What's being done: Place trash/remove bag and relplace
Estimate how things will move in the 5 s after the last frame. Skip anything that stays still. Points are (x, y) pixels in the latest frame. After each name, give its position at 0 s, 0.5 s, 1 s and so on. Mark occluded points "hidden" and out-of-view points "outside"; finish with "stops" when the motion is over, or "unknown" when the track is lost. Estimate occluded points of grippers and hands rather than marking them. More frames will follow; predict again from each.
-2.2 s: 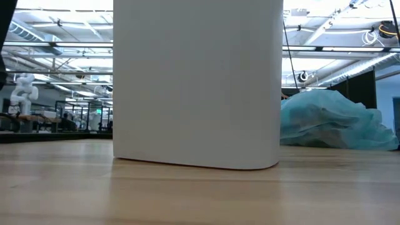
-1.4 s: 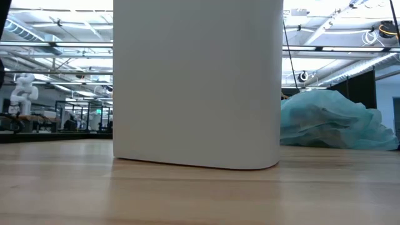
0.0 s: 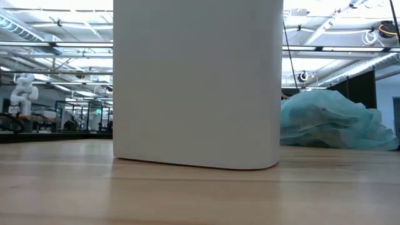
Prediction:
white trash bin: (198, 81) (198, 81) (198, 81) (198, 81) (198, 80) (198, 81) (201, 81) (206, 81) (212, 81) stops

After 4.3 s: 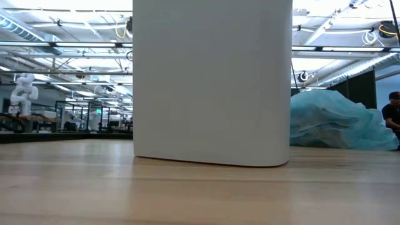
white trash bin: (212, 81) (212, 81) (212, 81) (212, 80) (211, 80) (209, 80) (193, 82) (184, 83) stops

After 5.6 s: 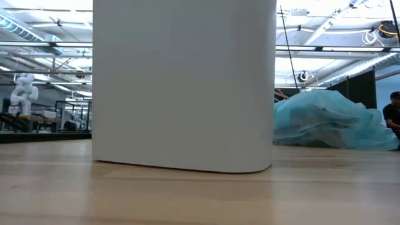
white trash bin: (184, 83) (187, 83) (187, 83) (187, 83) (187, 83) (187, 83) (187, 83) (187, 83) (177, 83) (164, 83) (164, 83)

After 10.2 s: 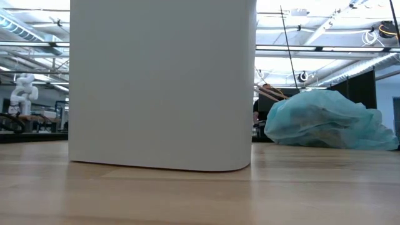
white trash bin: (162, 83) (160, 82) (175, 81) (176, 80) (178, 80) (179, 80) stops

